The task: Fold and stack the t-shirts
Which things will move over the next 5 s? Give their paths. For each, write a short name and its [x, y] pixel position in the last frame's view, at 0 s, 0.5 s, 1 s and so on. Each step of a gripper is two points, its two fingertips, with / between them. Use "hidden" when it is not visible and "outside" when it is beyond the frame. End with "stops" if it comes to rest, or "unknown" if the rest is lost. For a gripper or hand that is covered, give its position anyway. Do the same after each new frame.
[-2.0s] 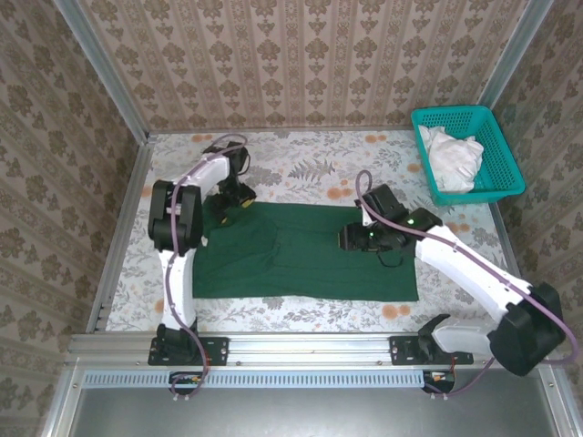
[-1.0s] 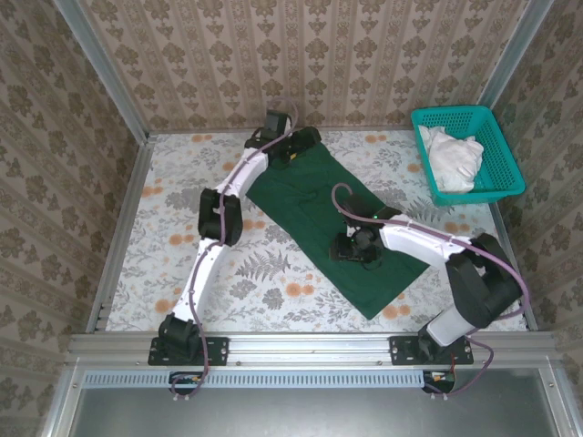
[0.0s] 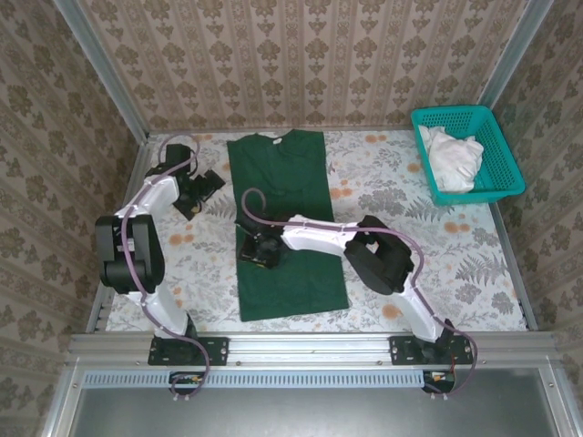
dark green t-shirt: [285, 227] [277, 229] [277, 229] [277, 229] [277, 229] [277, 229] [280, 230] [283, 225] [281, 200] [280, 195] [280, 193]
robot's left gripper: [198, 210]/[219, 189] [193, 204]/[215, 184] [220, 272]/[239, 263] [218, 313]/[229, 305] [221, 315]/[230, 309] [228, 315]/[229, 314] [232, 303]/[232, 303] [244, 294]/[244, 294] [247, 223]/[247, 223] [240, 206]/[240, 206] [234, 202]/[239, 198]
robot's right gripper: [245, 259]/[260, 263] [234, 244]/[255, 244] [328, 278]/[344, 278] [331, 304]/[345, 307] [325, 309]/[338, 311] [329, 310]/[331, 311] [334, 301]/[334, 301] [338, 289]/[339, 289] [327, 214]/[328, 214] [326, 202]/[326, 203] [325, 197]/[329, 202]

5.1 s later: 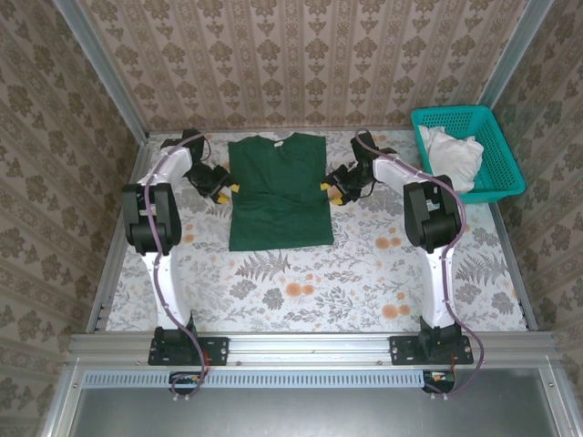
dark green t-shirt: [280, 193] [280, 193] [280, 209] [280, 226] [281, 232] [281, 231] [286, 230] [289, 229] [289, 229] [291, 231] [294, 235]
robot's left gripper: [229, 199]/[236, 192] [227, 205]/[235, 199] [255, 236]/[261, 232] [248, 274]/[254, 271] [245, 262]/[255, 258] [246, 242]/[255, 238] [230, 234]/[240, 229] [285, 251]/[288, 250] [294, 290]/[296, 290] [253, 291]/[259, 289] [227, 302]/[241, 296]
robot's right gripper: [324, 190]/[332, 200] [339, 205]/[342, 208] [318, 233]/[319, 233] [327, 269]/[327, 270] [329, 267]/[334, 269] [321, 241]/[328, 245] [323, 227]/[337, 238] [325, 260]/[328, 262] [329, 286]/[332, 286] [330, 285]/[337, 287] [348, 277]/[359, 283]

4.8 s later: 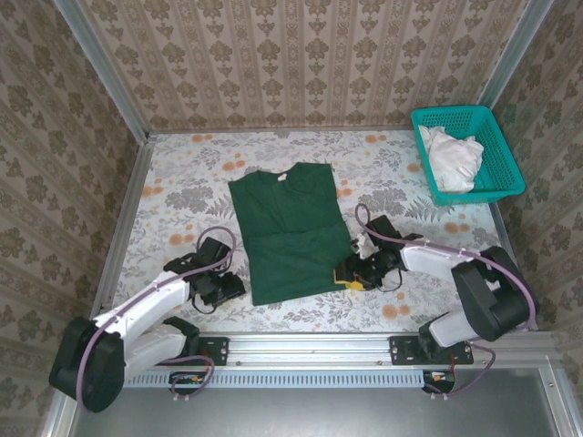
dark green t-shirt: [293, 234] [295, 235] [295, 235] [296, 235] [297, 238] [294, 247] [291, 231] [288, 219] [285, 206] [285, 206] [281, 212]
robot's left gripper: [229, 298]/[240, 293] [239, 304]/[252, 296] [253, 304]/[263, 297] [260, 302]/[262, 300] [253, 297]/[253, 297] [236, 306]/[236, 306] [235, 244]/[235, 244] [241, 184]/[241, 184] [225, 160]/[237, 148] [268, 190]/[276, 185] [258, 230]/[266, 225]
robot's right gripper: [335, 281]/[347, 286] [359, 271]/[370, 279] [360, 278]/[371, 283] [363, 281]/[363, 281] [361, 288]/[362, 288] [353, 309]/[354, 310] [346, 249]/[346, 249] [335, 191]/[336, 192] [336, 169]/[347, 176] [304, 212]/[307, 214] [306, 240]/[307, 240]

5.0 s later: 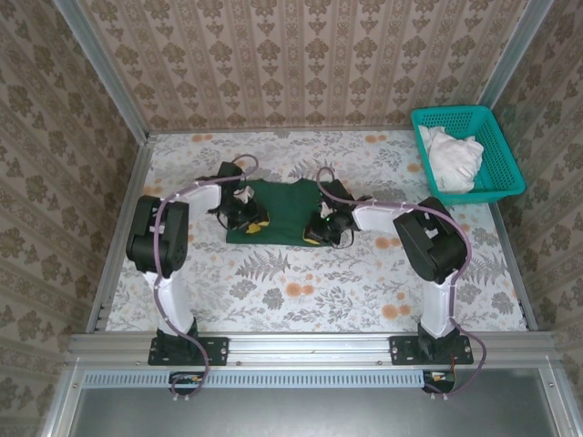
dark green t-shirt: [281, 212] [278, 220] [277, 221] [276, 222] [277, 223] [275, 218] [233, 185] [196, 168] stops
robot's left gripper: [259, 229]/[266, 225] [237, 202]/[250, 194] [238, 197]/[240, 196] [209, 206]/[226, 197] [226, 222]/[243, 214] [228, 215]/[230, 215] [193, 172]/[193, 172] [157, 163]/[157, 163] [148, 158]/[165, 149] [156, 137]/[186, 124] [155, 232]/[185, 216]
robot's right gripper: [306, 239]/[307, 240] [306, 242]/[311, 244] [306, 241]/[312, 244] [303, 233]/[313, 241] [308, 227]/[320, 237] [358, 203]/[372, 213] [375, 225]/[390, 235] [364, 222]/[378, 231] [358, 221]/[374, 230] [398, 218]/[432, 231] [411, 224]/[446, 233]

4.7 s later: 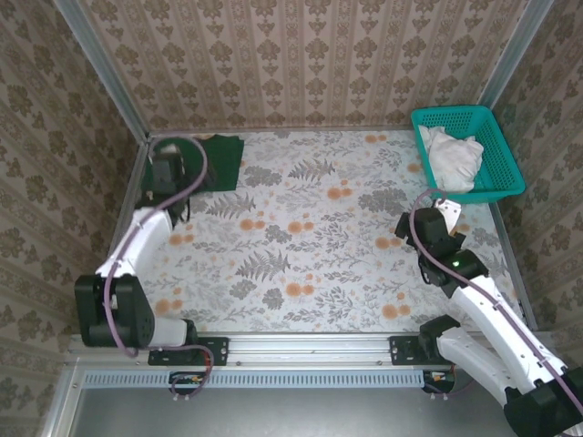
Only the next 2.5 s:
robot's left gripper: [175, 183]/[204, 169] [144, 245]/[176, 230] [158, 225]/[189, 218] [172, 208]/[202, 205] stops
robot's right gripper: [410, 219]/[445, 232] [408, 230]/[443, 237] [399, 209]/[432, 214] [398, 202]/[430, 206] [396, 196]/[428, 199] [396, 197]/[427, 200]

